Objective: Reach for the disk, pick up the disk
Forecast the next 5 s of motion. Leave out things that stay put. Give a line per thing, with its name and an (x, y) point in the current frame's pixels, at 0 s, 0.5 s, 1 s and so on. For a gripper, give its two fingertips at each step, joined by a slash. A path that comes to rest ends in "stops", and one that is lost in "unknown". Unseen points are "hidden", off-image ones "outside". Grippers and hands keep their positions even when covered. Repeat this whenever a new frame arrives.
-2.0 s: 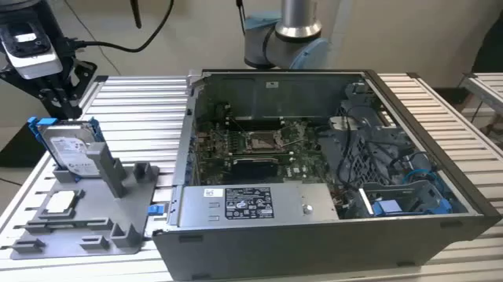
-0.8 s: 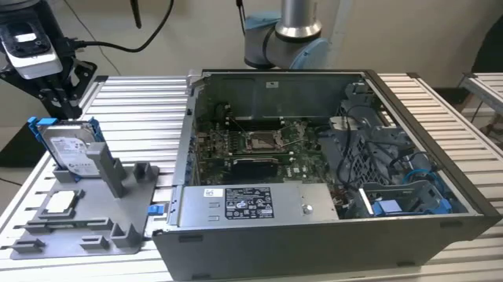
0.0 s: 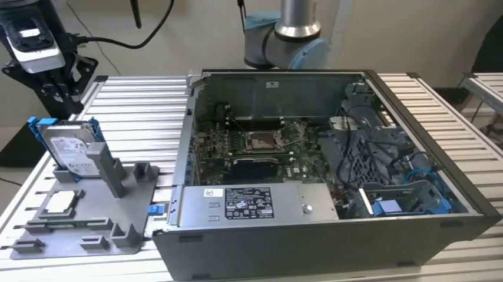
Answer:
gripper: (77, 112)/(77, 112) (68, 111)/(68, 111) (57, 110)/(57, 110) (46, 110)/(46, 110) (40, 110)/(40, 110) stops

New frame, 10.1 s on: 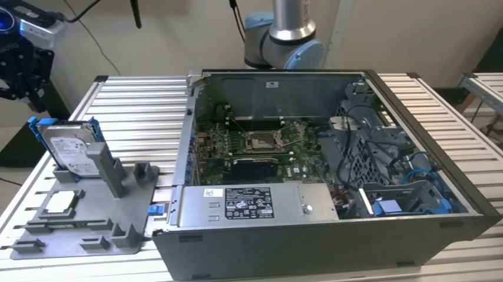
gripper: (40, 111)/(40, 111) (40, 112)/(40, 112) (39, 112)/(39, 112) (39, 113)/(39, 113) (39, 113)/(39, 113) (40, 111)/(40, 111) (40, 111)/(40, 111) (40, 111)/(40, 111) (50, 92)/(20, 121) stops

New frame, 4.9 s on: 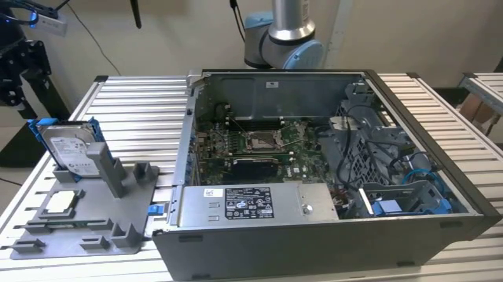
gripper: (50, 92)/(21, 121) (51, 95)/(23, 124) (52, 98)/(26, 127) (54, 101)/(29, 131) (57, 105)/(32, 135) (59, 109)/(35, 138) (61, 112)/(37, 142) (63, 116)/(40, 145) (65, 119)/(43, 148) (67, 122)/(46, 152) (69, 125)/(48, 154)

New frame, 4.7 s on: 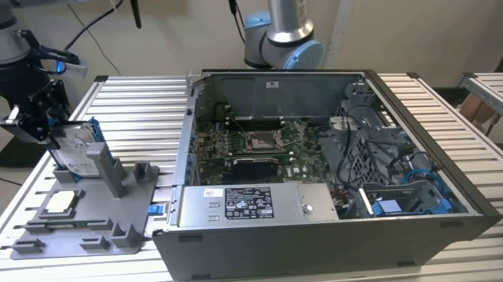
gripper: (68, 123)/(47, 153) (70, 126)/(49, 155) (71, 128)/(51, 158) (73, 129)/(53, 159) (73, 130)/(53, 160) (73, 130)/(53, 160) (67, 148)/(67, 148) stops

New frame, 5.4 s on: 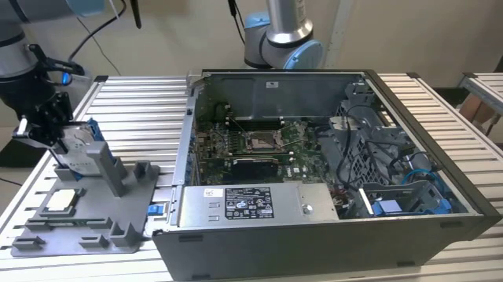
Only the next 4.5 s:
hard disk in blue caddy: (72, 148) (71, 146) (70, 144) (68, 141) (66, 138) (64, 134) (63, 130) (61, 126) (60, 122) (58, 118)
gripper: (66, 149)/(66, 149) (65, 148)/(65, 148) (63, 145)/(63, 145) (61, 142)/(61, 142) (59, 139)/(59, 139) (56, 134)/(56, 134) (52, 129)/(52, 129) (49, 124)/(49, 124) (47, 121)/(47, 121) (45, 118)/(45, 118)

